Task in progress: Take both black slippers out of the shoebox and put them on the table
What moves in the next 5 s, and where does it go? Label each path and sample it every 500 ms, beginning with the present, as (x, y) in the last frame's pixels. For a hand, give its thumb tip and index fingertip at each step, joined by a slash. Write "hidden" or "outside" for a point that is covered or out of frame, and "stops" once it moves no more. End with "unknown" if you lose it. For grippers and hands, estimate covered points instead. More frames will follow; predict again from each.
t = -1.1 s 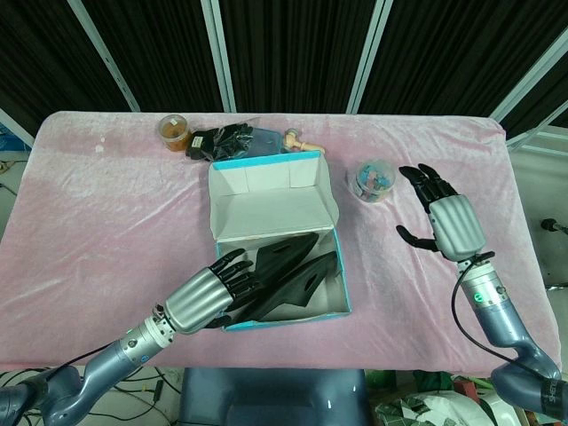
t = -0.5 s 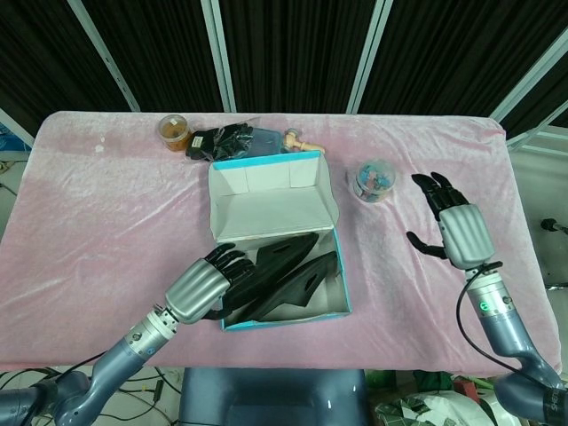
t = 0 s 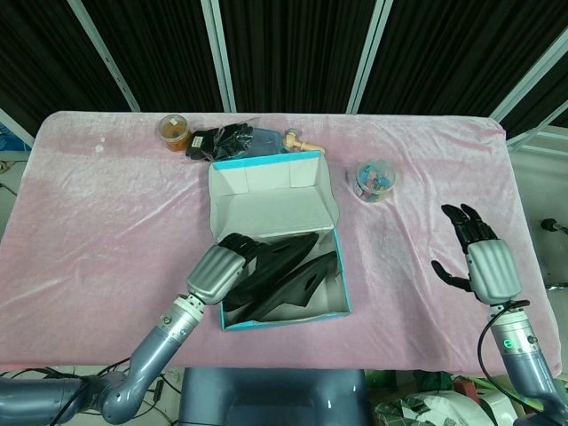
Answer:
black slipper: (271, 269) (271, 269) (271, 269) (273, 271) (274, 272) (274, 272) (275, 268) (278, 263) (251, 258) (162, 241) (133, 236)
left robot hand: (243, 289)/(269, 247) (261, 288)/(281, 238) (263, 286)/(282, 234) (266, 286)/(286, 235) (269, 284)/(289, 237) (268, 283)/(285, 239) (267, 276)/(280, 241) (264, 267)/(282, 237) (233, 258)/(253, 231) (144, 243)/(159, 209) (121, 238)/(125, 205)
right robot hand: (433, 262)/(442, 206) (444, 266)/(456, 212) (446, 269)/(460, 215) (450, 270)/(465, 215) (452, 271)/(467, 216) (455, 272)/(471, 217) (456, 271)/(473, 217) (458, 270)/(475, 216) stops

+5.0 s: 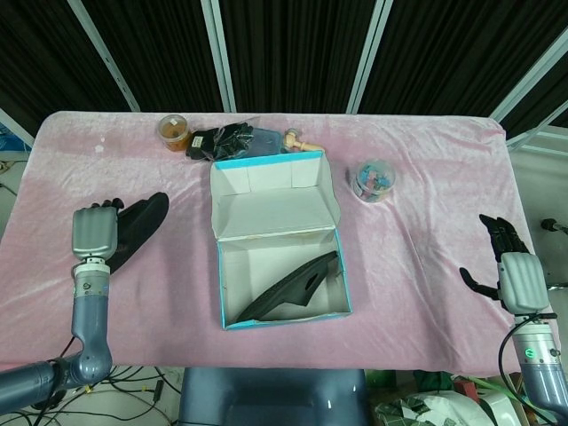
black slipper: (131, 235) (95, 223) (100, 235) stops
black slipper: (289, 287) (289, 287) (289, 287) (289, 287) (290, 285) (294, 282) (290, 269) (253, 260) (197, 257) (146, 253) (158, 262)
left robot hand: (120, 238)/(122, 205) (131, 251)/(129, 193) (201, 270)/(210, 217) (264, 305)/(285, 251) (293, 308)/(313, 250) (299, 295)/(313, 251) (287, 277)/(299, 245) (241, 265)/(254, 234) (177, 257)/(193, 225) (130, 255)/(133, 217) (127, 256)/(137, 201)
right robot hand: (461, 269)/(479, 215) (464, 270)/(484, 217) (463, 272)/(483, 217) (461, 275)/(480, 221) (464, 278)/(484, 224) (468, 278)/(489, 225) (469, 277)/(491, 224) (467, 276)/(489, 222) (465, 273)/(485, 220) (460, 271)/(478, 217) (459, 272)/(476, 217)

